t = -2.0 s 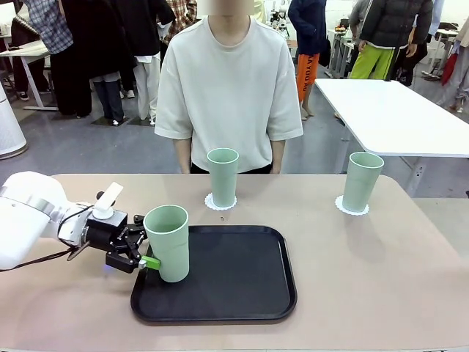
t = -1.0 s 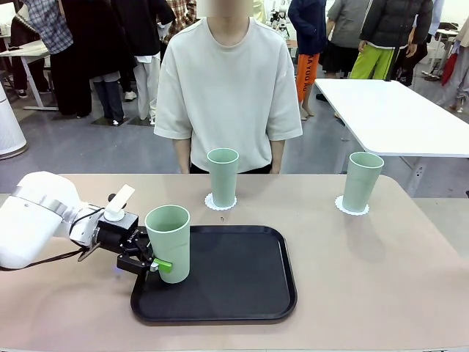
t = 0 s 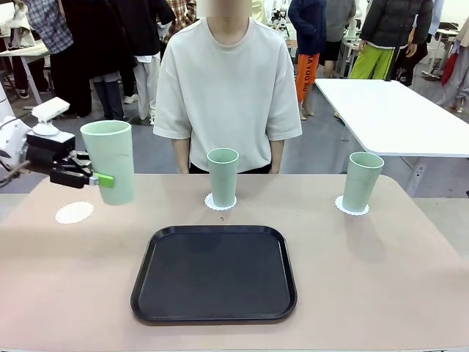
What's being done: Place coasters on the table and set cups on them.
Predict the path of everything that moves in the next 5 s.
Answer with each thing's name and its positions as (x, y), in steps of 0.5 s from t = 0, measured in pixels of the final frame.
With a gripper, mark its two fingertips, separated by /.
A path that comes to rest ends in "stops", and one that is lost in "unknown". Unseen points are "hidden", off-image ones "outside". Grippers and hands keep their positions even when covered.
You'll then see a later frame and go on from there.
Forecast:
light green cup: (111, 161) (96, 159) (81, 156) (67, 154) (54, 151) (52, 158) (56, 169) (58, 177) (60, 185) (61, 188) (60, 189)
robot's left gripper: (116, 186)/(130, 170) (85, 175)/(97, 161) (73, 177)/(87, 162) (71, 176)/(86, 161) (57, 169)/(69, 155) (58, 175)/(69, 161) (61, 186)/(72, 172) (65, 196)/(75, 182) (66, 201)/(77, 188) (65, 207)/(77, 193) (65, 208)/(77, 193)

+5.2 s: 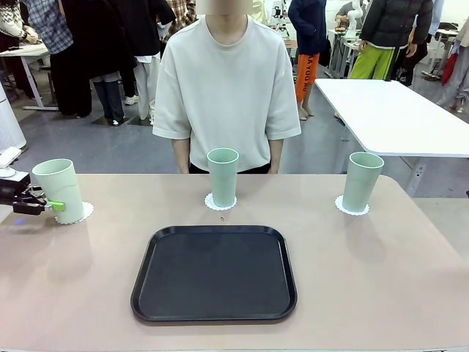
robot's left gripper: (65, 208)/(77, 193) (66, 207)/(77, 192) (63, 209)/(77, 191) (63, 209)/(76, 191) (63, 212)/(76, 193) (55, 218)/(70, 199) (39, 206)/(55, 187) (9, 179)/(25, 156) outside/(6, 121) outside/(0, 151) (12, 181)/(12, 162)

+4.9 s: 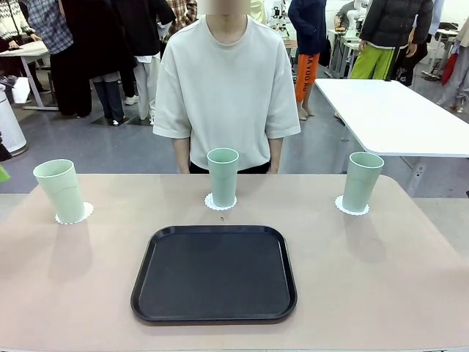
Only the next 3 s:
robot's left gripper: (1, 181)/(7, 161) (15, 183)/(14, 163) (14, 182)/(14, 164) (11, 160)/(14, 171) outside outside outside

